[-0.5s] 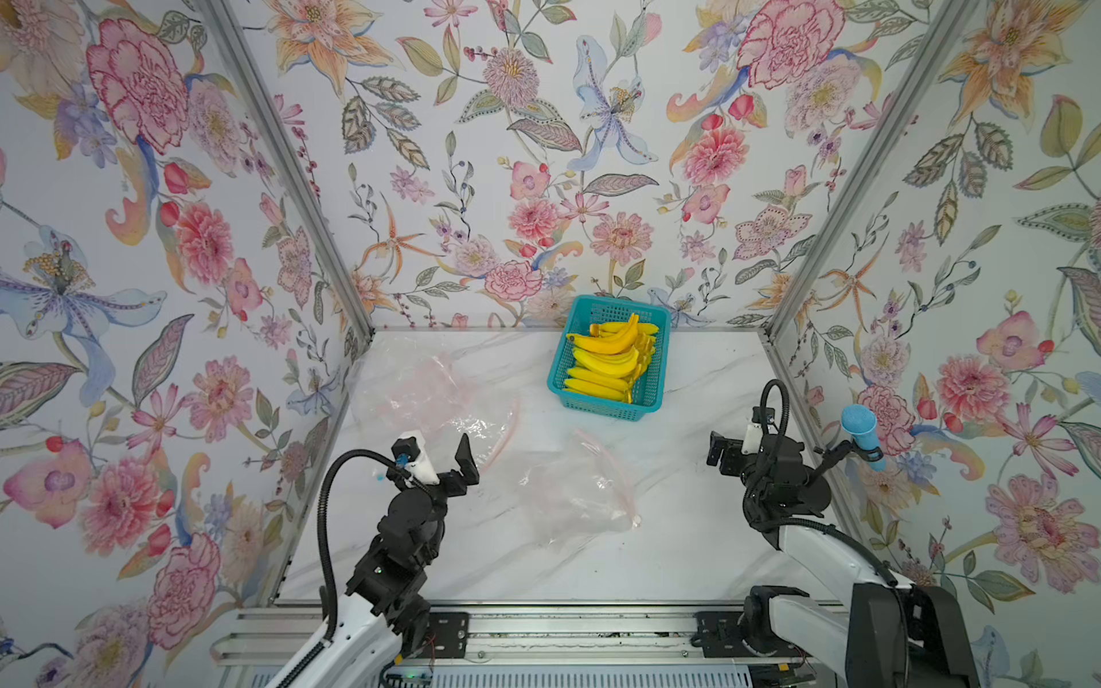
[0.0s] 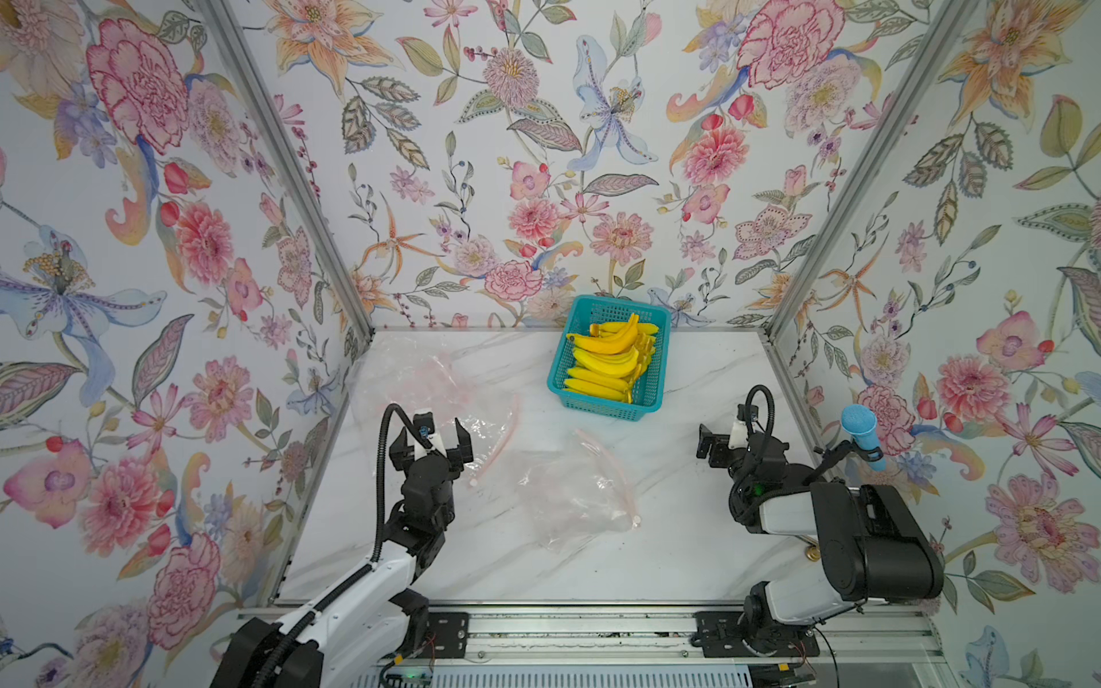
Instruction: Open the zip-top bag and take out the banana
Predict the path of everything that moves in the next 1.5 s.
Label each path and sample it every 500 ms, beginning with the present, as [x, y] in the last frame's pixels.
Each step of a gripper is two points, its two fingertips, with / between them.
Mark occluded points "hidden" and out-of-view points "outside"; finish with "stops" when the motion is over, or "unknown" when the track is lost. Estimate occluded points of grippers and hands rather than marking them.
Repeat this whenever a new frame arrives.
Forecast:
robot's left gripper: [406, 429]/[455, 421] [386, 434]/[433, 427] stops

